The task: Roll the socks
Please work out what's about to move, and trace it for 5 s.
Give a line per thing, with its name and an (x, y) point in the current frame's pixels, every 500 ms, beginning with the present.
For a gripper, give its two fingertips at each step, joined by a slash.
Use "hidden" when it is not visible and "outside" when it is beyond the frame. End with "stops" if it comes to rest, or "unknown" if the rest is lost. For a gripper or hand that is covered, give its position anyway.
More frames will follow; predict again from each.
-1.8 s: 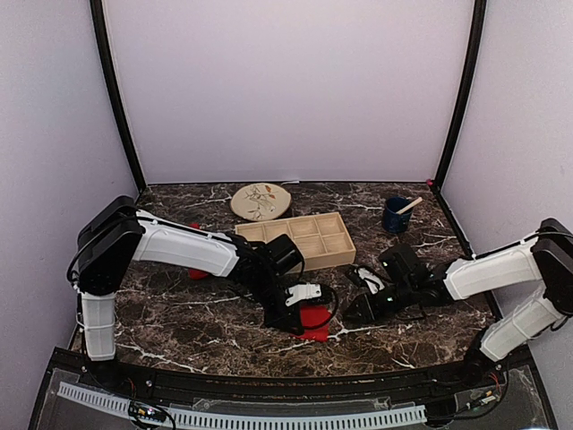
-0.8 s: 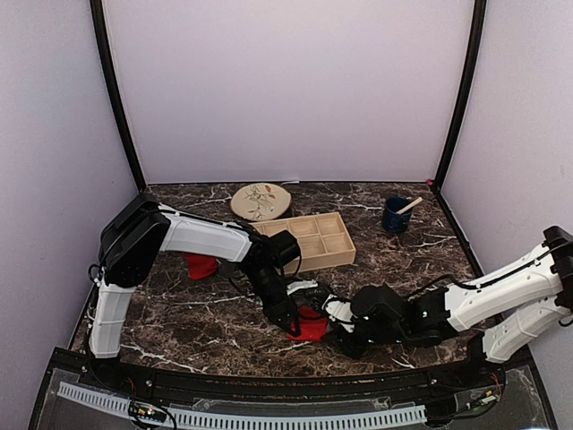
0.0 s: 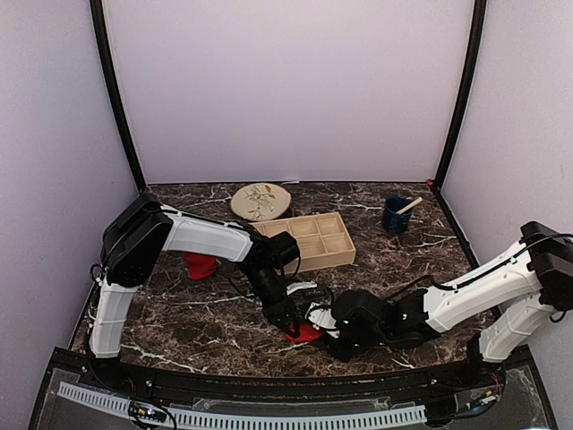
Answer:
robot's left gripper: (296, 335)/(296, 337) (295, 335)/(296, 337) (292, 331)/(294, 334) (288, 322)/(291, 327) (282, 313)/(286, 318) (275, 303)/(280, 309) (281, 301)/(286, 313) (285, 306)/(289, 321) (287, 312)/(289, 328) (284, 323)/(286, 339) (286, 327)/(286, 337)
robot's right gripper: (312, 344)/(319, 330) (314, 340)/(315, 337) (313, 337)/(314, 336) (311, 334)/(311, 333) (311, 334)/(312, 333) (317, 329)/(318, 328) (314, 329)/(315, 328) (312, 334)/(312, 333) (308, 334)/(308, 334) stops

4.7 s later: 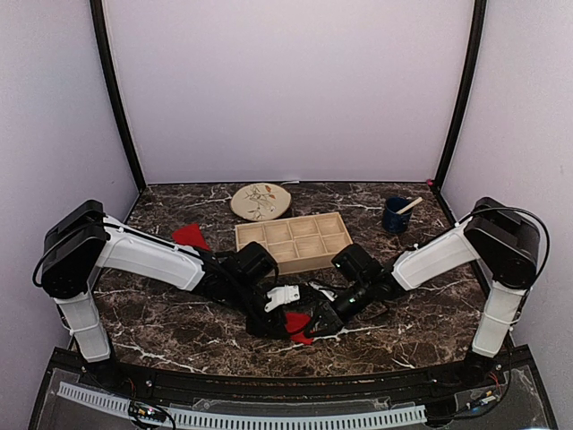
red sock: (298, 327) (298, 327) (297, 326) (296, 325) (296, 325) (294, 326) (292, 326) (291, 327) (288, 328) (285, 327) (285, 323)
robot's left gripper: (286, 324)/(287, 338) (286, 332)/(286, 334) (287, 332)/(288, 335) (286, 330)/(287, 332) (286, 329)/(286, 331) (285, 330)/(285, 331) (284, 331)/(285, 332) (283, 332)/(284, 333) (282, 332)/(283, 333) (281, 330)/(282, 332) (277, 316)/(279, 319)
robot's right gripper: (306, 335)/(307, 335) (306, 335)/(306, 335) (306, 335)/(310, 334) (312, 329)/(316, 328) (324, 319)/(330, 316) (317, 324)/(324, 316) (298, 338)/(305, 324) (296, 342)/(302, 327) (295, 338)/(299, 329) (294, 334)/(296, 331) (292, 332)/(294, 329)

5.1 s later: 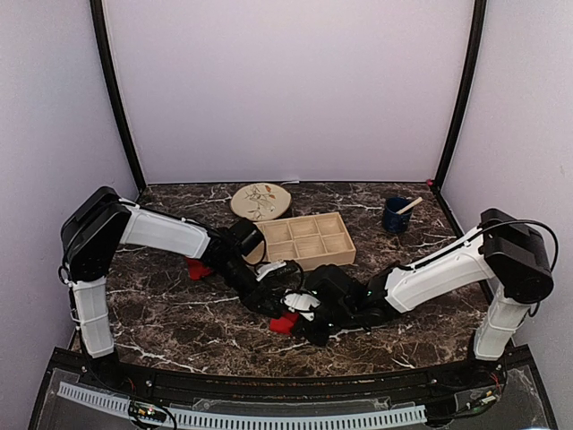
red sock: (285, 322) (284, 323) (283, 324) (283, 326) (286, 329) (288, 331) (289, 332) (289, 333) (290, 335) (291, 335) (282, 316)
robot's left gripper: (276, 312)/(279, 316) (270, 302)/(274, 308) (263, 292)/(269, 299) (271, 303)/(276, 314) (272, 316)/(277, 329) (274, 320)/(278, 336) (276, 322)/(279, 338) (278, 325)/(281, 338) (281, 331)/(281, 333) (282, 331)/(283, 333) (273, 311)/(274, 314)
robot's right gripper: (292, 332)/(294, 330) (288, 333)/(290, 330) (288, 333)/(290, 331) (289, 334)/(290, 332) (290, 337)/(291, 335) (291, 337)/(292, 336) (291, 338)/(292, 337) (293, 339)/(294, 338) (295, 340)/(296, 339) (299, 341)/(301, 338) (312, 330)/(316, 328)

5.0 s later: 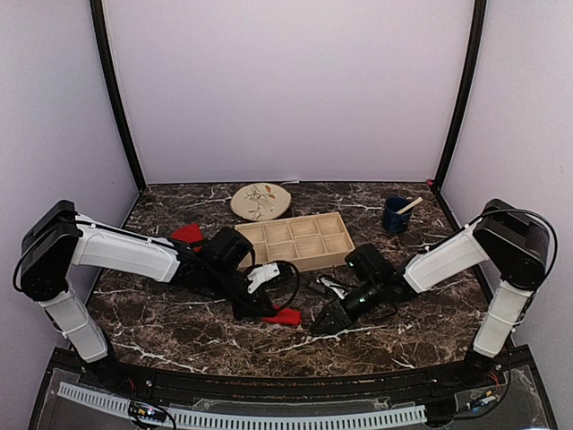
red sock: (282, 316) (268, 269) (254, 231) (250, 229) (254, 240) (256, 250) hidden hidden hidden hidden (250, 264)
robot's left gripper: (273, 311)/(274, 314) (258, 267)/(260, 269) (246, 232)/(249, 234) (241, 234)/(244, 235) (244, 244)/(247, 245) (243, 249)/(246, 250) (243, 252)/(247, 252) (246, 259)/(249, 259) (247, 261)/(250, 261) (244, 270)/(249, 271) (242, 260)/(258, 262)
robot's right gripper: (312, 330)/(316, 328) (318, 318)/(324, 316) (327, 309)/(334, 307) (327, 308)/(335, 306) (328, 310)/(336, 307) (330, 310)/(338, 307) (330, 307)/(338, 305) (331, 300)/(339, 298) stops

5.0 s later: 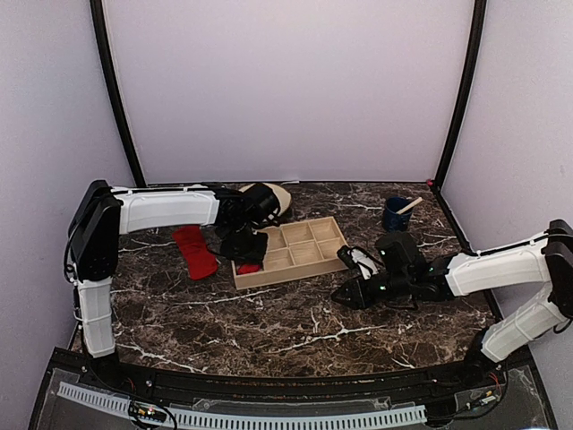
red sock: (194, 251) (194, 251) (194, 251) (195, 252) (197, 264) (206, 285) (224, 305) (241, 323) (265, 333) (275, 335) (275, 335)
robot's left gripper: (243, 258)/(259, 260) (212, 224)/(234, 223) (175, 242)/(186, 237) (194, 258)/(198, 256) (196, 273)/(198, 271) (207, 296)/(209, 295) (221, 318)/(223, 317) (236, 336)/(238, 336) (270, 350)/(271, 350) (281, 343)/(282, 344) (272, 315)/(276, 317)
robot's right gripper: (332, 297)/(340, 294) (331, 290)/(340, 287) (314, 275)/(324, 271) (307, 283)/(318, 278) (304, 291)/(315, 287) (287, 286)/(298, 282) (280, 279)/(290, 276) (276, 276)/(286, 273) (294, 283)/(304, 280) (314, 286)/(326, 283) (301, 291)/(312, 290)

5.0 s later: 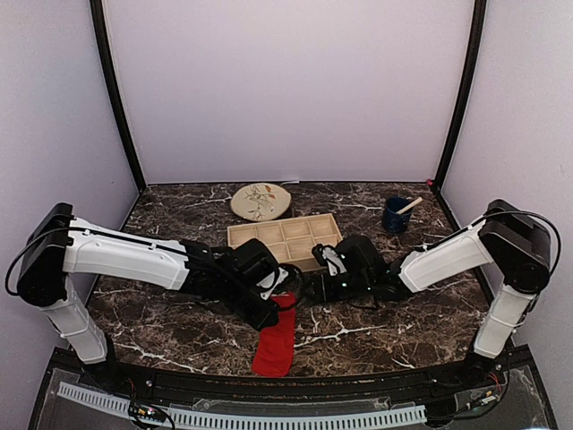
red sock: (275, 335) (275, 335) (275, 335) (276, 333) (286, 317) (316, 264) (319, 300) (319, 317) stops
robot's left gripper: (273, 319)/(277, 322) (254, 306)/(258, 308) (260, 315)/(264, 317) (261, 316)/(264, 317) (253, 291)/(256, 291) (243, 268)/(247, 268) (239, 275)/(243, 275) (242, 275)/(246, 275) (245, 279)/(252, 279) stops
robot's right gripper: (301, 291)/(313, 290) (291, 293)/(302, 296) (285, 294)/(295, 298) (285, 296)/(288, 298) (291, 282)/(291, 282) (319, 220)/(320, 219) (296, 318)/(299, 314) (284, 332)/(300, 316) (284, 343)/(299, 326) (286, 353)/(299, 337) (291, 349)/(294, 345)

